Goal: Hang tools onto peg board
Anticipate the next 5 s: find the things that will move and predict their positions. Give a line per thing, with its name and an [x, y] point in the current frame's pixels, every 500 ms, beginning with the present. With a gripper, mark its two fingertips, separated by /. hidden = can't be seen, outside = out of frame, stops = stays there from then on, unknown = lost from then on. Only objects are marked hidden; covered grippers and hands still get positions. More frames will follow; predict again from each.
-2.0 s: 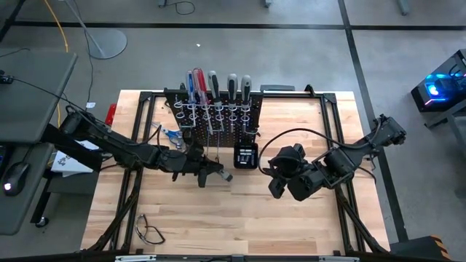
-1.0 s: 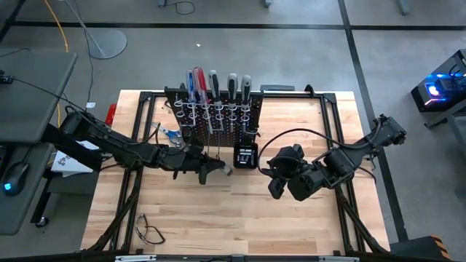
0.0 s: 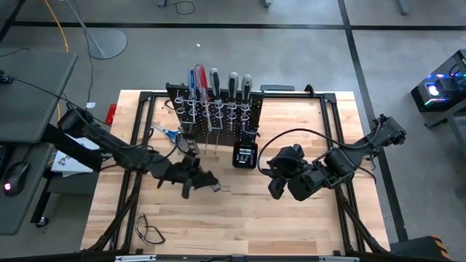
silver tape measure: [216, 186] [197, 235] [217, 195] [231, 182] [227, 180] [223, 179] [222, 179] [221, 177] [219, 171] [217, 166] [213, 178]
robot's left gripper: [218, 181]/[218, 181] [203, 230]/[203, 230] [226, 190]/[226, 190] [238, 186]/[238, 186] [225, 176]/[225, 176] [223, 173]/[223, 173] [217, 163]/[217, 163] stops
robot's right gripper: [262, 168]/[266, 163] [262, 168]/[266, 163] [262, 165]/[267, 159] [262, 161]/[267, 156] stops

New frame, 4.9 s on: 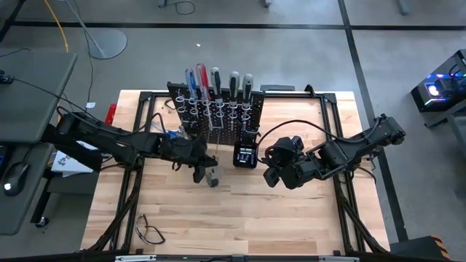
silver tape measure: [212, 178] [218, 178] [219, 170] [223, 160] [217, 161] [213, 163] [213, 172] [213, 182] stops
robot's left gripper: [217, 163]/[217, 163] [220, 164]/[220, 164] [218, 162]/[218, 162] [219, 157]/[219, 157] [218, 153]/[218, 153] [217, 150]/[217, 150] [215, 148]/[216, 149] [205, 179]/[205, 181] [205, 199]/[205, 207] [213, 182]/[209, 197] [216, 175]/[212, 189]

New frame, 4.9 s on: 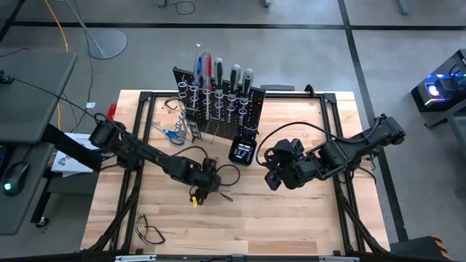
silver tape measure: [213, 182] [213, 181] hidden hidden hidden [205, 186] [205, 186] [202, 187] hidden hidden hidden
robot's left gripper: [215, 177]/[211, 191] [222, 170]/[217, 185] [221, 168]/[214, 181] [216, 174]/[209, 187] [213, 175]/[209, 186] [209, 178]/[209, 178] [207, 180]/[205, 184] [209, 179]/[201, 192] [209, 176]/[200, 189] [206, 179]/[200, 189] [204, 181]/[202, 193]

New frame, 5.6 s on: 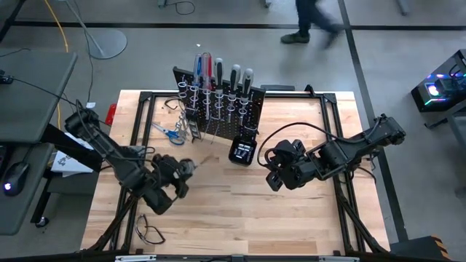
silver tape measure: [187, 167] [189, 164] [191, 162] [190, 162] [188, 158] [187, 154] [185, 147] [186, 139] [186, 157] [189, 180] [195, 187]
robot's left gripper: [184, 165]/[192, 173] [187, 152]/[196, 158] [188, 161]/[197, 167] [186, 162]/[195, 167] [185, 159]/[195, 163] [185, 154]/[194, 157] [184, 150]/[193, 152] [186, 141]/[196, 144] [188, 156]/[197, 159] [190, 186]/[195, 189] [198, 188]/[202, 188]
robot's right gripper: [265, 164]/[269, 159] [265, 164]/[269, 159] [265, 162]/[269, 157] [265, 161]/[269, 156] [265, 161]/[270, 156] [265, 161]/[270, 156] [265, 161]/[270, 156] [265, 161]/[270, 156] [266, 161]/[271, 156] [257, 175]/[259, 168] [217, 210]/[217, 210]

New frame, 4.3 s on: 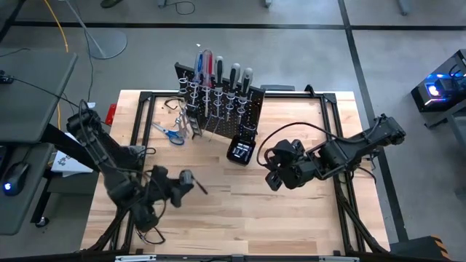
silver tape measure: [186, 177] [193, 184] [199, 191] [202, 196] [201, 194] [199, 186] [205, 178] [209, 172] [217, 173] [235, 182] [243, 191]
robot's left gripper: [187, 179]/[193, 183] [195, 187]/[200, 189] [203, 196]/[205, 196] [206, 208]/[207, 208] [204, 200]/[205, 204] [203, 183]/[205, 194] [208, 177]/[211, 189] [212, 169]/[216, 180] [211, 172]/[213, 182] [198, 189]/[204, 203] [168, 140]/[179, 143]
robot's right gripper: [265, 164]/[269, 159] [238, 197]/[238, 195] [208, 199]/[208, 199] [204, 196]/[204, 196] [215, 205]/[215, 205] [214, 194]/[215, 184] [208, 175]/[210, 164] [208, 174]/[209, 165] [217, 170]/[217, 170] [229, 167]/[229, 167] [244, 181]/[244, 181]

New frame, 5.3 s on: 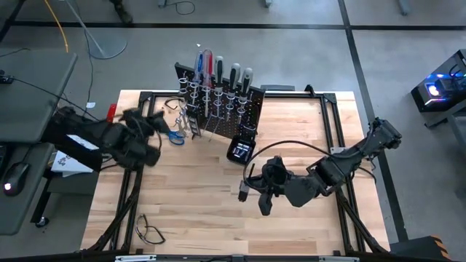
black pegboard with tools: [220, 105] [220, 105] [221, 105] [223, 106] [225, 108] [232, 113] [240, 121] [245, 127] stops
robot's left gripper: [164, 113]/[164, 113] [161, 87]/[161, 87] [174, 78]/[174, 78] [183, 76]/[183, 76] [188, 88]/[188, 88] [193, 95]/[193, 95] [199, 107]/[199, 107] [203, 119]/[203, 119] stops

